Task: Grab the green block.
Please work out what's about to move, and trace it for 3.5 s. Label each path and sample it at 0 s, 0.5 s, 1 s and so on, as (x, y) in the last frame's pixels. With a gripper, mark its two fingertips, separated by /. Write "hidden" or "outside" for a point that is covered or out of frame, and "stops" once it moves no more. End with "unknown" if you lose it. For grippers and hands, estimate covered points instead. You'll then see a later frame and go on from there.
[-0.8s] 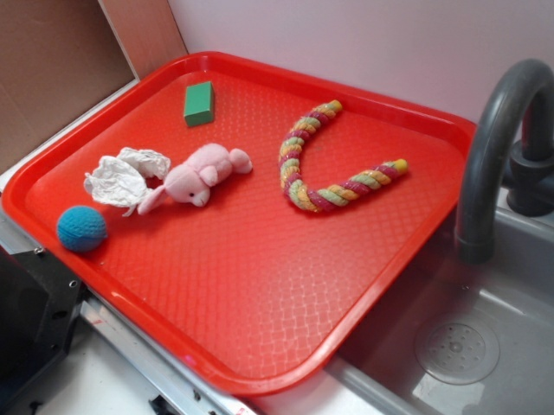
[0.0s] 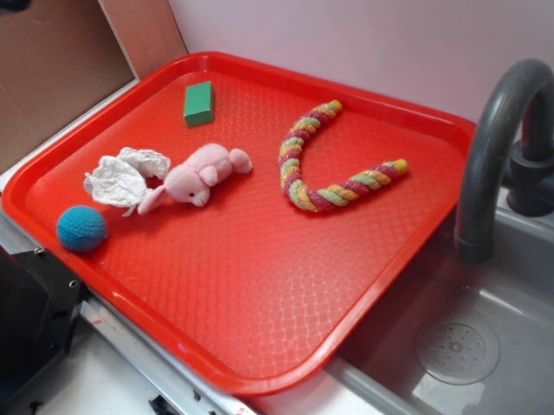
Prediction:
green block: (199, 104) (199, 104) (199, 104) (199, 104) (199, 104) (197, 90) (193, 67) (189, 44)
robot's right gripper: outside/(29, 4) (66, 33)/(129, 6) (129, 56)/(190, 33) (159, 80)/(214, 62) (181, 106)/(234, 90) (189, 113)/(230, 99) (190, 114)/(227, 102) (193, 55)/(235, 42)

